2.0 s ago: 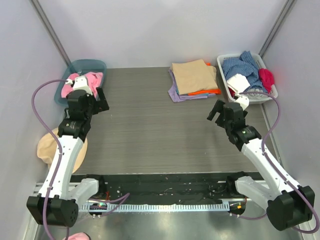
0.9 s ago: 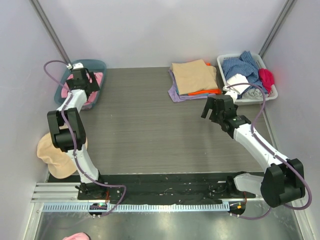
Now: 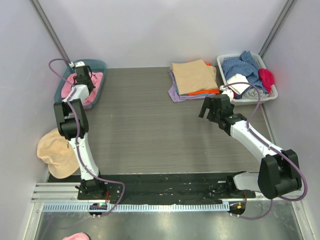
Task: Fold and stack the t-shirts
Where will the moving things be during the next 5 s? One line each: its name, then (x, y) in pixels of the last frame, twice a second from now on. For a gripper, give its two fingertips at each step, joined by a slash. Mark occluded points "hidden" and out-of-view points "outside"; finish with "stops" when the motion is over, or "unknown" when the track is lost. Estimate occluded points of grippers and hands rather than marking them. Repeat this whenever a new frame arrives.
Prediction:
pink t-shirt: (82, 86) (85, 84) (96, 78) (123, 118) (133, 135) (131, 136) (130, 137) (130, 138) (130, 138) (132, 137) (153, 122)
robot's left gripper: (87, 88)/(88, 88) (93, 70)/(93, 69) (88, 42)/(89, 42) (106, 66)/(107, 66) (120, 97)/(120, 97) (110, 100)/(111, 100) (110, 103)/(110, 103) (109, 103)/(109, 103) (108, 104)/(109, 104) (107, 106)/(108, 106) (114, 101)/(114, 101)
robot's right gripper: (202, 112)/(218, 117) (203, 108)/(220, 113) (204, 108)/(221, 113) (205, 110)/(221, 115) (195, 116)/(211, 120) (162, 135)/(174, 134) (149, 142)/(157, 141) (148, 142)/(155, 142) (149, 143)/(154, 143) (156, 142)/(156, 142) (177, 112)/(177, 112)

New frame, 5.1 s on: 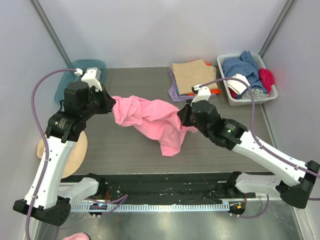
pink t-shirt: (155, 121) (157, 116) (151, 130) (151, 137) (150, 137) (150, 138) (150, 138) (150, 138) (150, 135) (152, 123) (153, 114)
robot's left gripper: (114, 101)/(115, 101) (107, 90)/(107, 90) (115, 116)/(115, 116) (115, 115)/(116, 115) (116, 115)/(116, 115) (116, 116)/(116, 116) (116, 117)/(116, 116) (116, 117)/(116, 117) (116, 117)/(116, 117) (109, 100)/(109, 100) (94, 94)/(94, 94)
robot's right gripper: (180, 112)/(180, 112) (205, 112)/(205, 112) (194, 144)/(194, 144) (190, 142)/(191, 142) (187, 141)/(192, 141) (181, 142)/(187, 142) (180, 145)/(186, 145) (181, 149)/(184, 148) (183, 143)/(183, 143) (197, 115)/(197, 115) (209, 107)/(209, 107)

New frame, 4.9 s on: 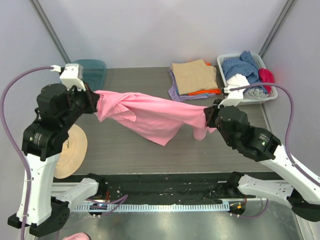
pink t-shirt: (154, 113) (152, 118) (156, 128) (164, 139) (167, 143) stops
robot's left gripper: (98, 94)/(98, 94) (89, 98)/(89, 98) (102, 105)/(102, 105) (125, 121)/(125, 121) (131, 135)/(132, 135) (131, 135)/(131, 135) (130, 136)/(131, 136) (129, 137)/(129, 136) (127, 138)/(127, 137) stops
robot's right gripper: (207, 109)/(207, 109) (211, 108)/(211, 108) (205, 118)/(205, 118) (204, 136)/(206, 136) (186, 134)/(200, 133) (159, 138)/(170, 137) (147, 138)/(158, 136) (158, 127)/(170, 125) (159, 125)/(169, 122) (158, 133)/(166, 129) (162, 131)/(162, 131)

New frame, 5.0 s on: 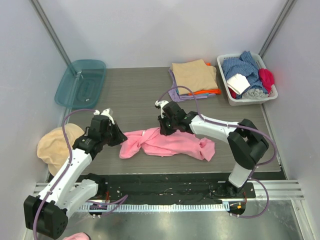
pink t-shirt: (167, 143) (164, 121) (160, 121) (174, 121) (166, 96) (167, 135) (165, 142) (163, 145) (161, 147) (157, 149) (157, 149)
robot's left gripper: (126, 138)/(126, 138) (122, 107)/(123, 107) (114, 97)/(114, 97) (134, 88)/(135, 88) (129, 86)/(129, 86) (127, 133)/(127, 133) (125, 130)/(125, 130) (124, 130)/(125, 130) (129, 130)/(130, 130) (150, 108)/(150, 108) (146, 98)/(158, 93)
robot's right gripper: (162, 132)/(162, 132) (176, 101)/(176, 101) (181, 105)/(181, 105) (191, 91)/(191, 91) (190, 91)/(190, 91) (159, 171)/(167, 166) (170, 126)/(185, 124) (182, 127)/(195, 126) (181, 146)/(194, 144) (152, 174)/(163, 167) (155, 149)/(170, 143)

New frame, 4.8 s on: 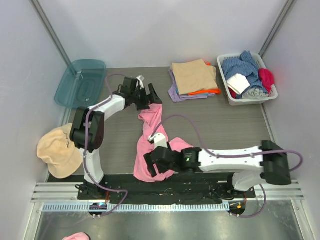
pink t-shirt: (157, 149) (157, 149) (158, 149) (158, 149) (157, 147) (148, 136) (145, 124) (154, 130) (159, 139) (155, 152) (160, 143)
robot's left gripper: (150, 107)/(162, 102) (132, 107)/(146, 104) (131, 145)/(145, 141) (135, 156)/(151, 153) (141, 158)/(142, 158) (133, 125)/(133, 125) (123, 110)/(124, 110) (135, 116)/(136, 116) (127, 141)/(127, 141) (147, 129)/(147, 129) (152, 107)/(161, 112)
robot's right gripper: (149, 168)/(162, 160) (170, 126)/(186, 123) (160, 110)/(174, 108) (152, 112)/(164, 109) (159, 113)/(159, 113) (177, 93)/(178, 93) (196, 110)/(197, 110) (204, 125)/(205, 125) (212, 120)/(212, 120) (202, 127)/(203, 127) (202, 128)/(203, 128)

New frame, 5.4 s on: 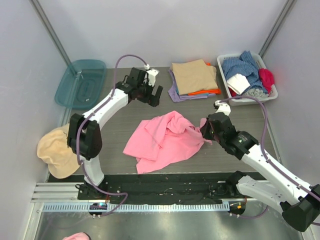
pink t-shirt: (166, 142) (166, 142) (166, 142) (166, 142) (166, 142) (166, 142) (164, 140) (161, 136) (160, 138) (153, 139) (149, 140)
robot's left gripper: (145, 97)/(159, 104) (137, 148)/(153, 150) (135, 163)/(147, 163) (131, 171)/(140, 170) (134, 171)/(142, 170) (141, 170)/(142, 170) (136, 161)/(137, 161) (109, 138)/(109, 138) (106, 132)/(107, 132) (99, 128)/(99, 128) (95, 126)/(96, 126)
robot's right gripper: (203, 129)/(204, 129) (202, 131)/(203, 131) (202, 131)/(202, 131) (201, 131)/(202, 132) (201, 132)/(202, 132) (201, 132)/(202, 132) (202, 133)/(203, 133) (197, 137)/(202, 137) (194, 128)/(208, 129) (202, 143)/(210, 144) (192, 151)/(202, 152)

